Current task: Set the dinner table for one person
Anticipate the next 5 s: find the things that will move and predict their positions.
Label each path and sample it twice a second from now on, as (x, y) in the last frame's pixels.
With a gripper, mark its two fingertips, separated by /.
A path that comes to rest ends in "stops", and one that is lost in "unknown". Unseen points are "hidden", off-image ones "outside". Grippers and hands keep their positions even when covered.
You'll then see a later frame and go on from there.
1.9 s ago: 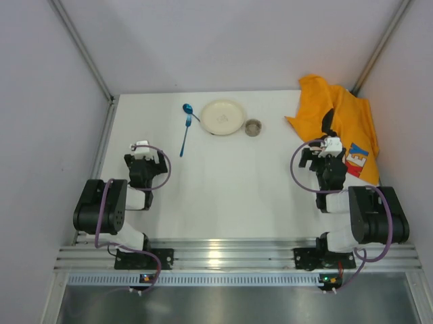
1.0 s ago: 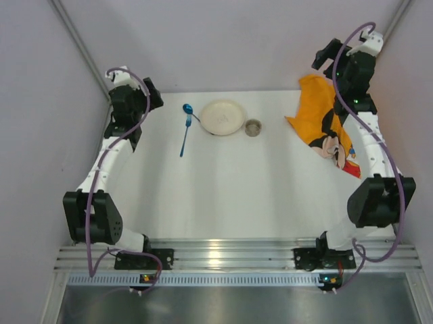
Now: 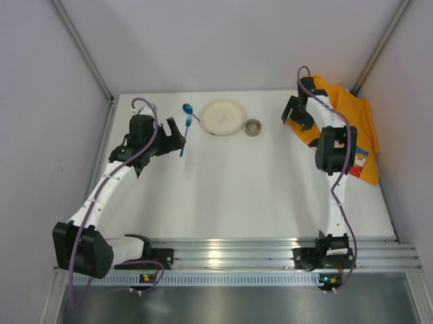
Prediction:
orange Mickey Mouse placemat: (336, 128) (337, 129) (330, 144) (315, 170) (305, 182) (301, 187) (302, 187) (253, 195) (243, 195) (238, 194) (238, 194)
robot's left gripper: (163, 147)/(184, 140) (159, 151)/(181, 146) (159, 157)/(181, 153) (164, 158)/(186, 156) (181, 171)/(202, 171) (222, 173)/(241, 175) (247, 170)/(248, 171) (195, 185)/(195, 185) (160, 175)/(183, 175) (151, 166)/(176, 164) (141, 170)/(167, 167)
robot's right gripper: (284, 124)/(300, 130) (293, 131)/(293, 131) (304, 157)/(304, 157) (277, 204)/(277, 204) (216, 199)/(243, 196) (261, 184)/(288, 188) (270, 182)/(297, 187) (264, 179)/(291, 183) (261, 149)/(285, 156) (255, 121)/(269, 128) (261, 129)/(261, 129)

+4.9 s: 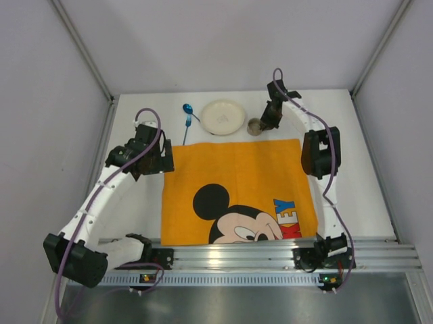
small metal cup: (255, 126) (268, 128) (282, 153) (287, 162) stops
blue fork: (185, 135) (185, 135) (185, 135) (185, 135) (185, 135) (185, 135) (182, 133) (175, 129) (178, 158) (185, 197) (185, 206)
robot's left gripper: (142, 170)/(168, 167) (138, 161)/(163, 157) (149, 151)/(173, 147) (155, 141)/(178, 138) (169, 131)/(187, 131) (179, 132)/(188, 132) (182, 130)/(182, 130) (177, 117)/(177, 117) (182, 170)/(182, 170) (186, 194)/(186, 194) (175, 196)/(196, 193)
robot's right gripper: (261, 130)/(262, 130) (272, 130)/(272, 130) (292, 161)/(293, 161) (288, 164)/(302, 169) (296, 147)/(319, 156) (306, 167)/(331, 176) (308, 168)/(332, 177) (303, 154)/(326, 162) (278, 113)/(301, 121) (263, 115)/(286, 121) (281, 134)/(305, 140)

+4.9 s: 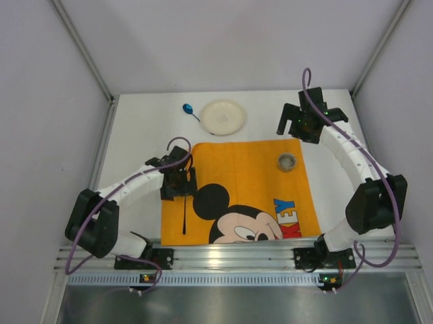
cream plate: (223, 117) (223, 117) (223, 117) (223, 117) (219, 116) (216, 119) (233, 126) (249, 130) (250, 131) (250, 131) (246, 128)
robot's left gripper: (174, 199)/(195, 196) (198, 163)/(214, 163) (172, 142)/(187, 139) (157, 141)/(174, 137) (149, 162)/(167, 156) (147, 166)/(165, 159) (153, 161)/(171, 156) (166, 152)/(182, 147) (166, 155)/(181, 150) (159, 166)/(175, 161) (159, 167)/(175, 162)
robot's right gripper: (280, 133)/(303, 139) (284, 138)/(308, 144) (297, 142)/(322, 147) (256, 116)/(274, 122) (232, 120)/(245, 126) (229, 125)/(229, 126) (252, 111)/(252, 111) (253, 168)/(265, 171) (260, 130)/(278, 137) (262, 128)/(275, 133) (265, 129)/(265, 129)

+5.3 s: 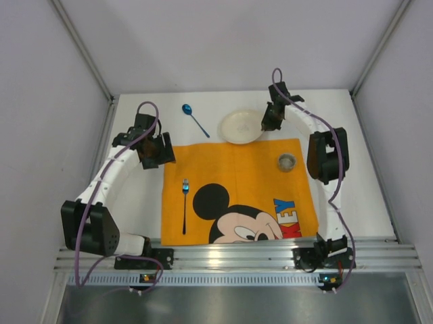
cream plate: (243, 126) (227, 166) (237, 189) (238, 193) stops
blue spoon: (195, 119) (195, 119) (195, 119) (195, 119) (195, 119) (195, 119) (193, 119) (195, 115) (212, 116) (236, 120) (242, 120)
robot's left gripper: (158, 166)/(174, 162) (158, 163)/(174, 159) (157, 151)/(176, 144) (174, 124)/(190, 118) (188, 124)/(198, 120) (190, 122)/(198, 119) (190, 119)/(191, 119) (193, 118)/(193, 118) (205, 98)/(205, 98) (236, 119)/(236, 119) (244, 116)/(244, 116)
robot's right gripper: (262, 130)/(262, 130) (252, 166)/(252, 166) (261, 189)/(262, 189) (254, 191)/(273, 193) (269, 184)/(290, 185) (274, 185)/(295, 186) (278, 182)/(299, 185) (273, 177)/(294, 179) (243, 138)/(259, 141) (237, 127)/(247, 131) (243, 139)/(244, 140)

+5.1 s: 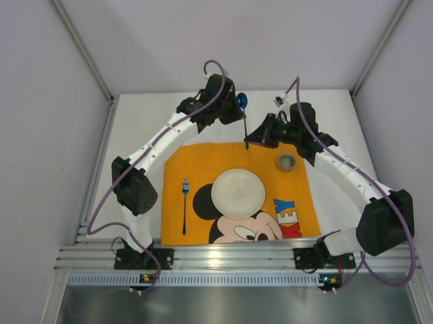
blue spoon: (244, 119) (254, 133) (270, 166) (281, 191) (282, 198) stops
robot's left gripper: (244, 116)/(244, 116) (222, 128)/(238, 124) (188, 134)/(212, 128) (168, 142)/(192, 134) (160, 149)/(183, 141) (160, 150)/(183, 142) (153, 149)/(175, 140) (131, 170)/(153, 163) (142, 156)/(162, 153) (142, 168)/(163, 165) (142, 160)/(163, 158)
robot's right gripper: (245, 140)/(245, 140) (263, 151)/(263, 151) (276, 185)/(276, 185) (281, 212)/(281, 212) (282, 216)/(282, 216) (277, 216)/(281, 217) (276, 194)/(294, 200) (280, 163)/(302, 168) (290, 152)/(313, 157) (287, 162)/(310, 163) (296, 169)/(319, 168)

